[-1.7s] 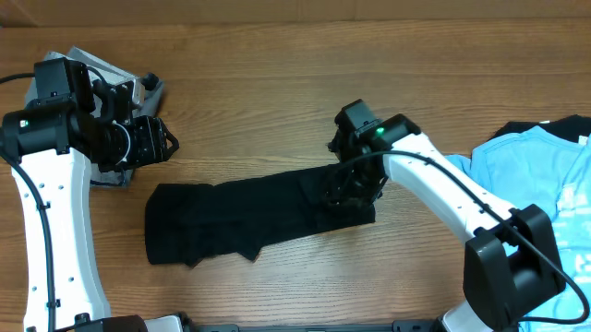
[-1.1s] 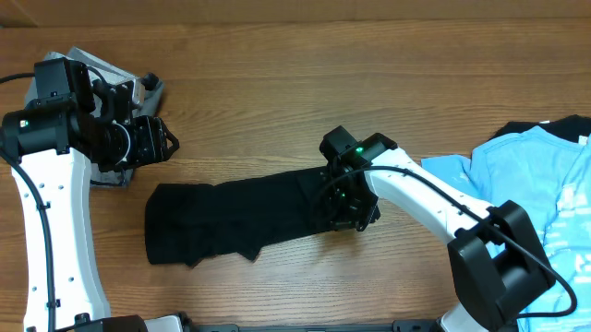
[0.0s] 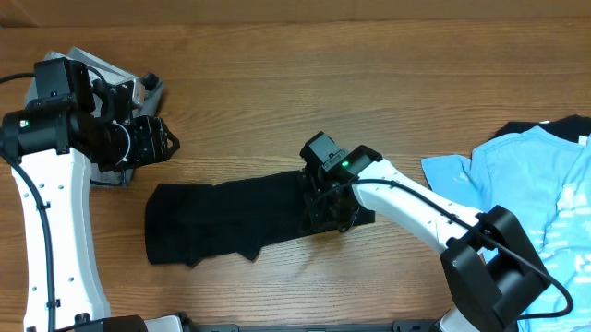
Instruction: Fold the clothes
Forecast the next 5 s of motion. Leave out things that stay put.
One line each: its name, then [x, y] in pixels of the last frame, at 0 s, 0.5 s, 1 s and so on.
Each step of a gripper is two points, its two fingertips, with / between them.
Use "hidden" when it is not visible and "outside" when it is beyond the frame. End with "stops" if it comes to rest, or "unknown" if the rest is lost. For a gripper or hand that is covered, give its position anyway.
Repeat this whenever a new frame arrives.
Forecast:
black garment: [254, 215] [254, 215] [254, 215] [254, 215] [254, 215] [252, 214] [242, 212] [242, 212] [242, 212] [242, 212] [257, 208]
robot's right gripper: [313, 226]/[323, 223] [323, 232]/[332, 231] [317, 220]/[330, 219] [333, 231]/[339, 231] [327, 231]/[328, 231] [339, 197]/[339, 197] [287, 207]/[291, 207] [332, 177]/[346, 178] [354, 186]/[372, 192] [339, 193]/[355, 200] [341, 201]/[342, 201]

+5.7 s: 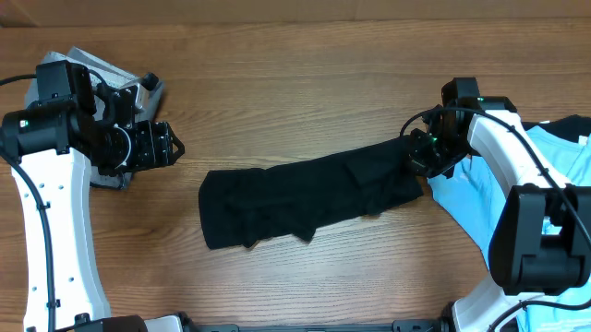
black garment: [307, 195] [297, 196] [287, 198] [283, 199] [293, 196] [286, 198] stops
robot's right gripper: [404, 171]/[404, 171] [402, 177]/[402, 177] [356, 190]/[356, 190] [377, 179]/[378, 179] [375, 159]/[376, 159] [331, 168]/[334, 167] [301, 202]/[315, 197] [339, 158]/[339, 158] [316, 226]/[316, 226] [307, 167]/[307, 167] [293, 171]/[293, 171]

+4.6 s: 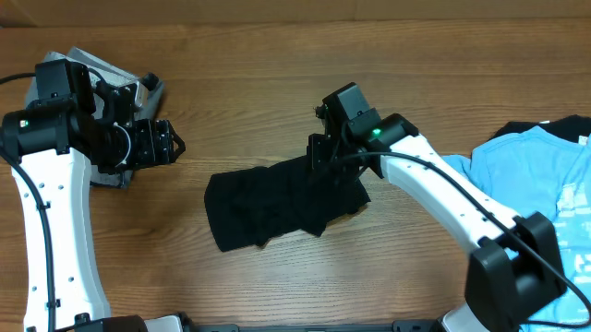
black garment: [286, 197] [284, 198] [285, 196] [285, 196] [287, 196] [261, 188] [236, 179] [217, 173] [226, 177] stops
robot's left gripper: [149, 154]/[184, 146] [150, 159]/[185, 151] [168, 184]/[202, 173] [194, 213]/[226, 203] [221, 211]/[246, 203] [245, 205]/[255, 202] [221, 215]/[223, 214] [202, 159]/[209, 157] [259, 176]/[268, 176] [213, 155]/[243, 153] [197, 151]/[227, 150]
robot's right gripper: [309, 166]/[309, 166] [291, 168]/[291, 168] [321, 173]/[325, 173] [321, 198]/[324, 199] [320, 196]/[323, 197] [320, 196]/[323, 197] [327, 205]/[329, 206] [326, 191]/[329, 192] stops

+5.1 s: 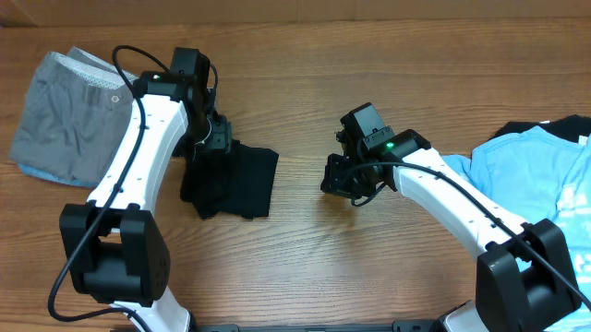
black garment: [229, 179] [228, 179] [233, 180] [250, 187] [247, 184] [246, 183] [253, 183] [262, 187] [267, 192] stops
robot's left gripper: [197, 151]/[226, 150] [213, 160]/[213, 160] [255, 163]/[255, 163] [279, 196]/[290, 198] [267, 179]/[294, 181] [211, 148]/[248, 149] [209, 162]/[243, 162] [244, 192]/[268, 191] [247, 201]/[269, 200] [240, 183]/[266, 181] [222, 174]/[247, 173]
robot's right gripper: [324, 190]/[330, 192] [325, 193]/[331, 194] [328, 195]/[335, 196] [329, 194]/[338, 196] [319, 188]/[333, 190] [271, 199]/[289, 196] [297, 198]/[297, 198] [305, 194]/[306, 194] [302, 180]/[314, 179] [290, 164]/[299, 162] [267, 160]/[273, 159]

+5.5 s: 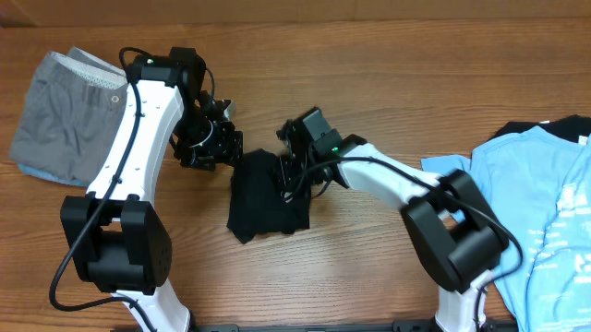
black garment: [269, 195] [269, 194] [273, 193] [274, 192] [275, 190] [276, 188] [273, 186] [255, 185] stops
robot's left gripper: [216, 169]/[244, 167] [212, 166]/[240, 165] [219, 163]/[242, 163] [243, 210]/[255, 209] [223, 171]/[238, 170] [207, 167]/[233, 164] [248, 201]/[264, 198] [211, 177]/[228, 173] [176, 159]/[203, 150] [183, 180]/[212, 171] [207, 205]/[233, 194]
robot's right gripper: [272, 182]/[278, 182] [290, 188]/[295, 188] [276, 209]/[282, 208] [287, 222]/[293, 222] [284, 224]/[293, 224] [262, 165]/[274, 162] [312, 151]/[323, 151] [295, 204]/[305, 204] [285, 167]/[296, 165] [273, 192]/[282, 190] [284, 198]/[293, 197]

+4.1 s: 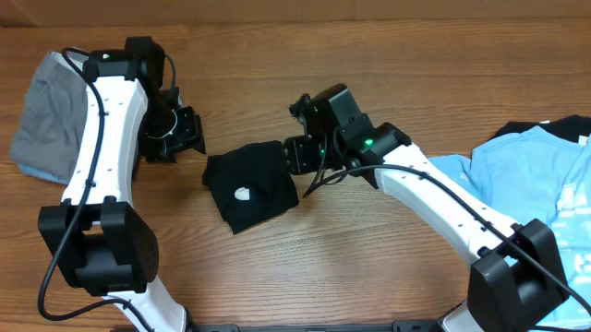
black garment: [251, 184] [254, 185] [256, 186] [258, 185] [255, 184] [196, 127] [108, 93] [77, 111] [77, 118] stops
robot's left gripper: [178, 161]/[205, 152] [187, 190]/[216, 179] [213, 207]/[239, 194] [239, 199]/[253, 187] [246, 201]/[247, 200] [195, 120]/[197, 119] [84, 91]/[86, 89] [80, 131]/[81, 129] [59, 179]/[73, 140] [8, 106]/[41, 88] [54, 110]/[59, 107]
robot's right gripper: [275, 161]/[286, 158] [280, 198]/[289, 197] [284, 198]/[293, 197] [284, 198]/[294, 197] [295, 197]/[305, 196] [305, 171]/[316, 169] [308, 175]/[319, 174] [311, 181]/[322, 180] stops

